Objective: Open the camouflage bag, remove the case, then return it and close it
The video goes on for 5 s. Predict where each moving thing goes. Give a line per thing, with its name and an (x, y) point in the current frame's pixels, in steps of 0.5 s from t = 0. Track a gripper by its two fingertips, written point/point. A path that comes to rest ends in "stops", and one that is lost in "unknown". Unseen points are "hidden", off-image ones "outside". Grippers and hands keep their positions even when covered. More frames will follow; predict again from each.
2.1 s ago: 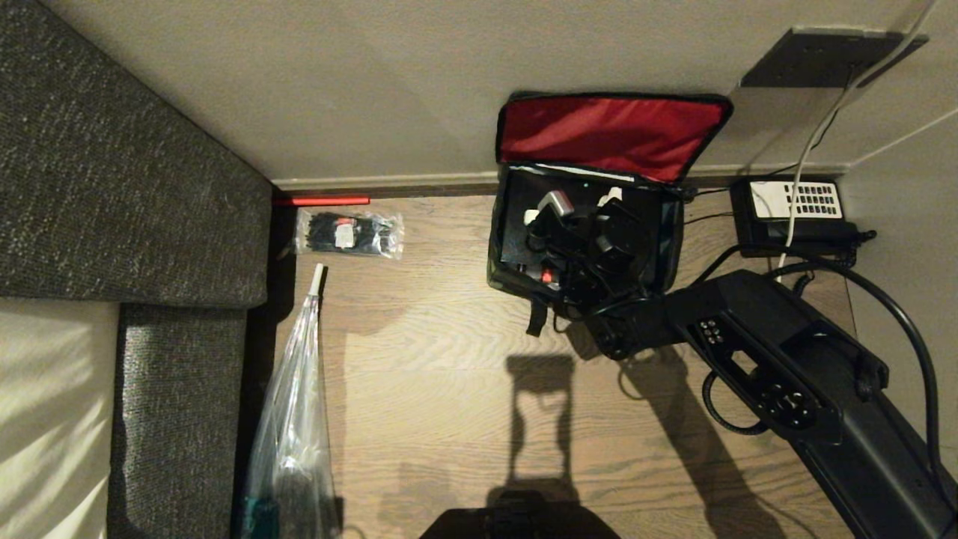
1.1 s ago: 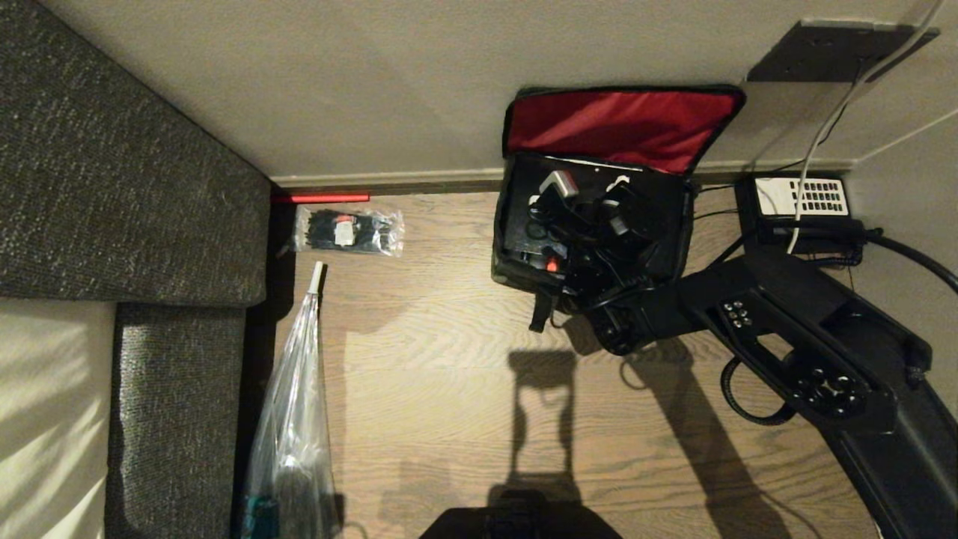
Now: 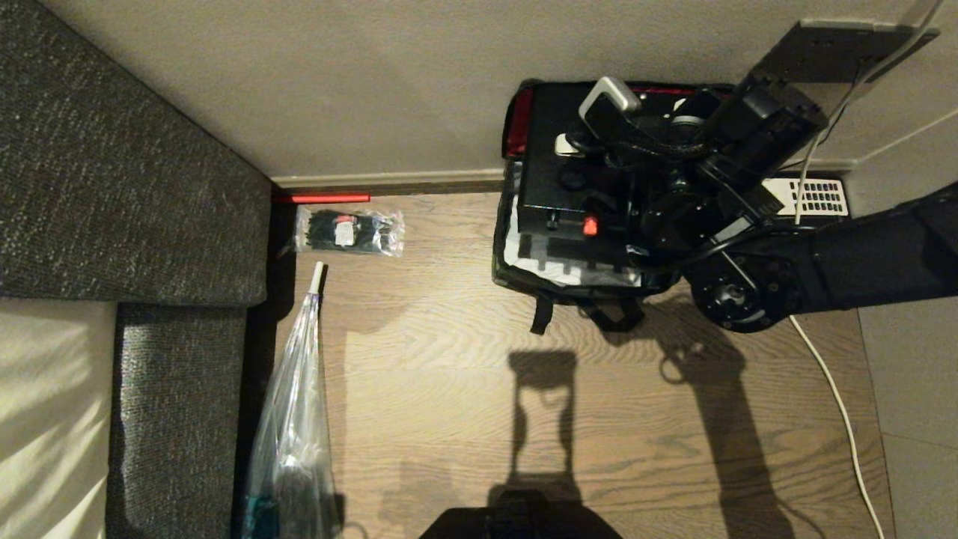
black case with handle: (627, 180) (690, 184) (828, 229) (866, 306) (814, 309) (780, 315) stops
robot's right gripper: (688, 84)/(698, 75) (776, 82)/(789, 72) (944, 149)/outside outside (936, 270)/(947, 264) (843, 303)/(875, 283) (810, 358)/(851, 320) (842, 323)/(903, 286) outside outside outside

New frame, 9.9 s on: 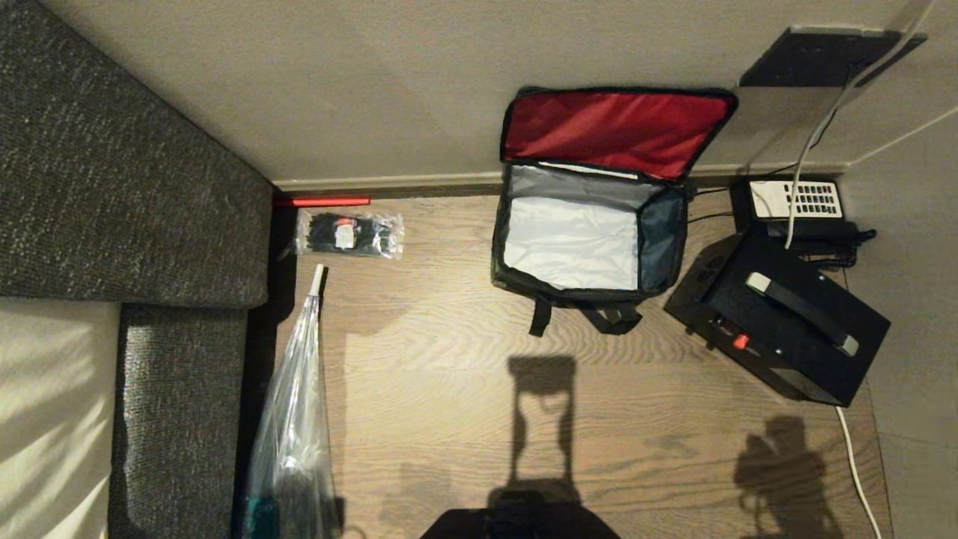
robot's right gripper: outside (888, 299)/(890, 299) (790, 287)/(832, 281) (795, 312)/(848, 276) (803, 292)/(849, 236) (815, 314)/(866, 261) (798, 326)/(852, 280) (821, 298)/(880, 260) (826, 318)/(866, 296) (838, 317)/(845, 313) (851, 284)/(859, 280)

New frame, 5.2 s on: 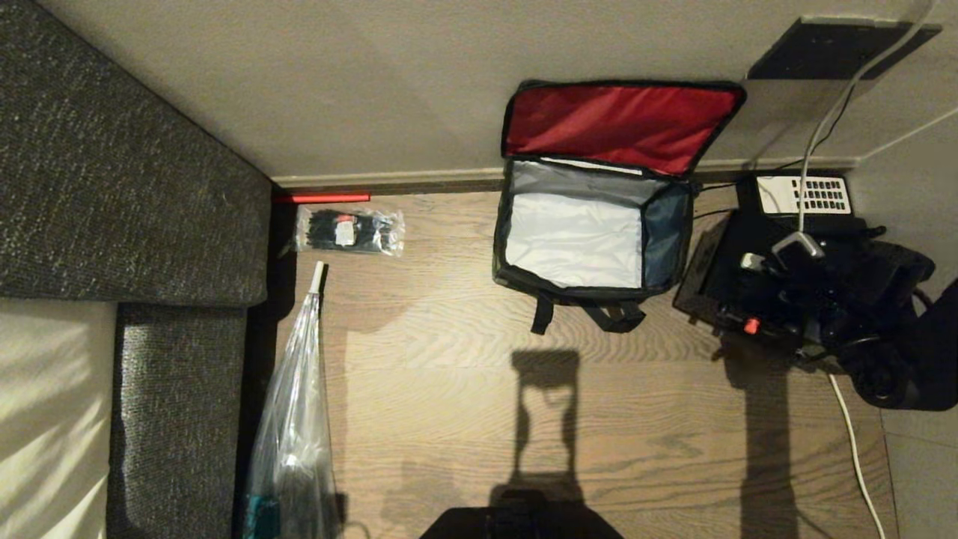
black case with handle: (784, 292) (807, 269) (827, 252) (824, 243) (803, 236) (782, 229) (758, 224) (724, 222) (691, 220) (658, 216) (626, 211)
robot's right gripper: (862, 254)/(871, 250) (908, 220)/(920, 215) (936, 195)/(950, 188) (931, 176)/(945, 169) (939, 160)/(953, 152) (894, 155)/(908, 147) (847, 147)/(860, 139) (796, 149)/(808, 141) (757, 151)/(768, 143) (713, 141)/(724, 132) (675, 135)/(684, 127)

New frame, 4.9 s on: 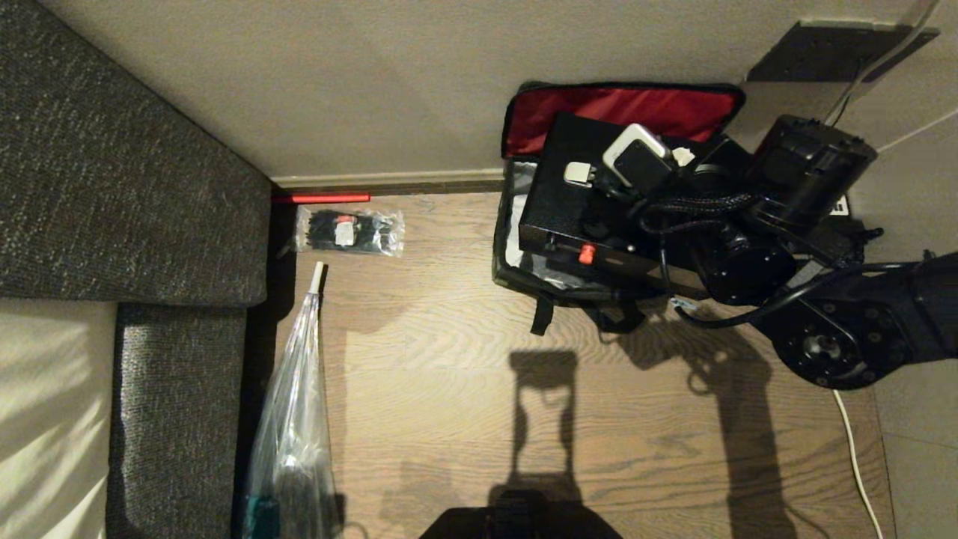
black case with handle: (630, 210) (605, 215) (593, 211) (583, 213) (579, 225) (576, 238) stops
robot's right gripper: (681, 134)/(690, 125) (653, 136)/(661, 128) (636, 132)/(644, 124) (623, 134)/(631, 126) (617, 151)/(623, 145) (602, 185)/(608, 179) (594, 204)/(617, 182) (598, 246)/(633, 203) (666, 238)/(692, 209) (799, 281)/(801, 279) (834, 341)/(837, 340)

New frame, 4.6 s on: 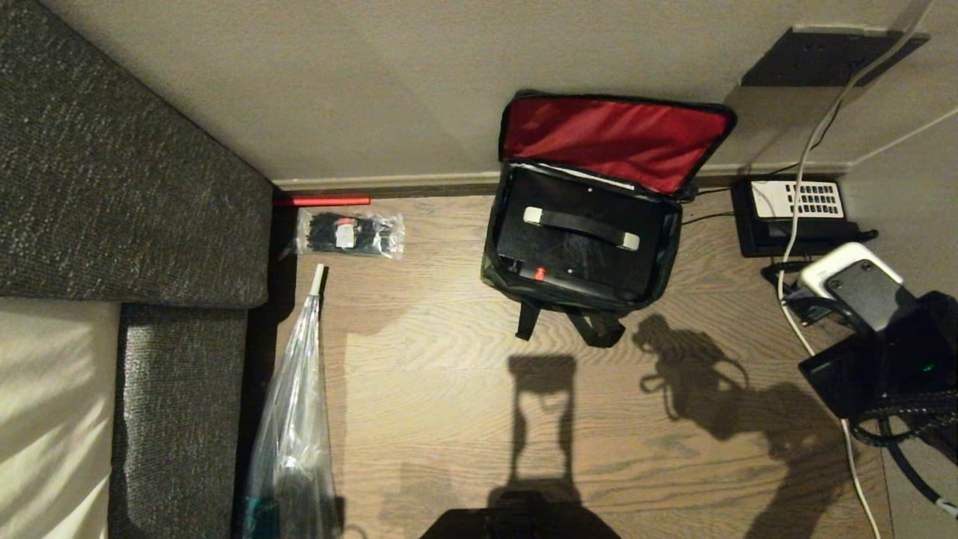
camouflage bag with red-lined lid: (597, 202) (597, 202) (597, 202) (597, 202) (597, 202) (597, 202) (597, 202) (597, 202) (597, 202) (595, 213) (591, 232)
robot's right gripper: (816, 295)/(818, 294) (824, 344)/(826, 343) (808, 326)/(809, 326) (723, 196)/(739, 222) (725, 146)/(740, 177) (700, 231)/(735, 227) (695, 220)/(727, 217) (698, 148)/(720, 157) (678, 144)/(700, 149) (679, 156)/(688, 157) (676, 201)/(676, 201)

